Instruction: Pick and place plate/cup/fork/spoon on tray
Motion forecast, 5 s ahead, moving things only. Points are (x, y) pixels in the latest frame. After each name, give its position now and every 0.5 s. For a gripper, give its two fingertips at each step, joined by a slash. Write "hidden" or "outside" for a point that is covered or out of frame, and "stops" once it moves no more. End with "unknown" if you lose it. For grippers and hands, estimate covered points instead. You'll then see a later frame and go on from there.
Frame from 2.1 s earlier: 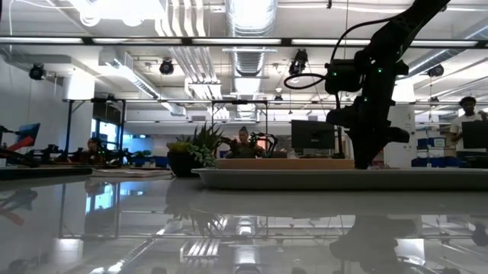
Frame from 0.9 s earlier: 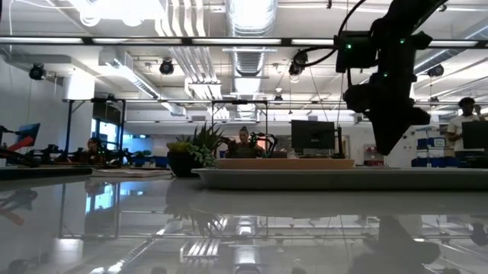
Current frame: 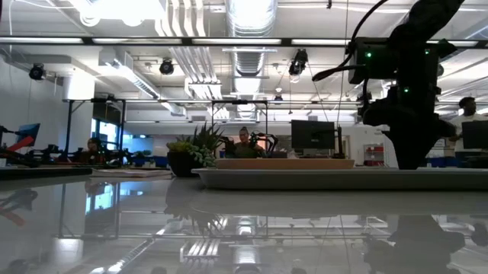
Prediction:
robot's right gripper: (403, 173)/(405, 173) (402, 174)/(404, 174) (389, 169)/(390, 169) (397, 171)/(399, 171) (397, 176)/(397, 176) (386, 175)/(386, 175) (388, 167)/(388, 167) (397, 163)/(397, 163) (411, 172)/(411, 172) (404, 160)/(404, 160) (404, 102)/(404, 102)

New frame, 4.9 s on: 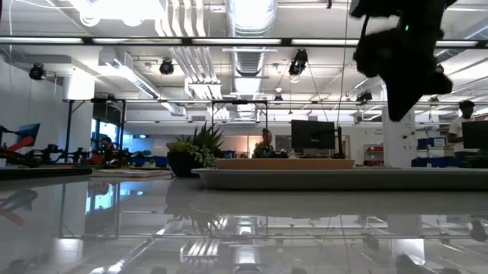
blue patterned cup: hidden hidden hidden hidden hidden hidden hidden (401, 96) (363, 104) (354, 123) (355, 146)
robot's right gripper: (394, 118)/(394, 118) outside outside outside outside outside outside (454, 65)/(454, 65) (366, 88)/(366, 88) (353, 109)/(353, 109) (359, 134)/(359, 134)

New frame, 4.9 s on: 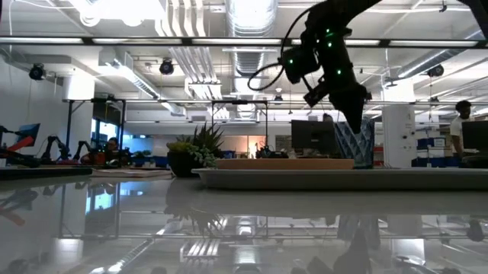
robot's right gripper: (359, 132)/(359, 132) (355, 137)/(355, 136) (357, 126)/(357, 124) (346, 91)/(351, 90) (375, 99)/(375, 99) (420, 158)/(420, 158) (420, 177)/(420, 177) (425, 179)/(425, 179) (377, 133)/(377, 133) (339, 37)/(339, 37) (371, 49)/(371, 49)

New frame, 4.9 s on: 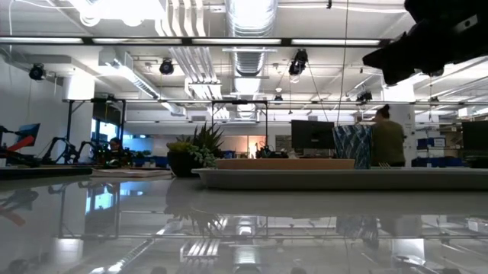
robot's left gripper: outside (119, 5)/(119, 5) (103, 11)/(103, 11) (99, 38)/(99, 38) (105, 47)/(105, 47) (105, 49)/(105, 49) (107, 59)/(107, 59) (107, 72)/(107, 72) (107, 86)/(107, 86) (106, 99)/(106, 99) (105, 108)/(105, 108)
robot's right gripper: (365, 56)/(365, 56) (387, 30)/(387, 30) (401, 35)/(401, 35) (404, 59)/(404, 59) (398, 65)/(398, 65) stops

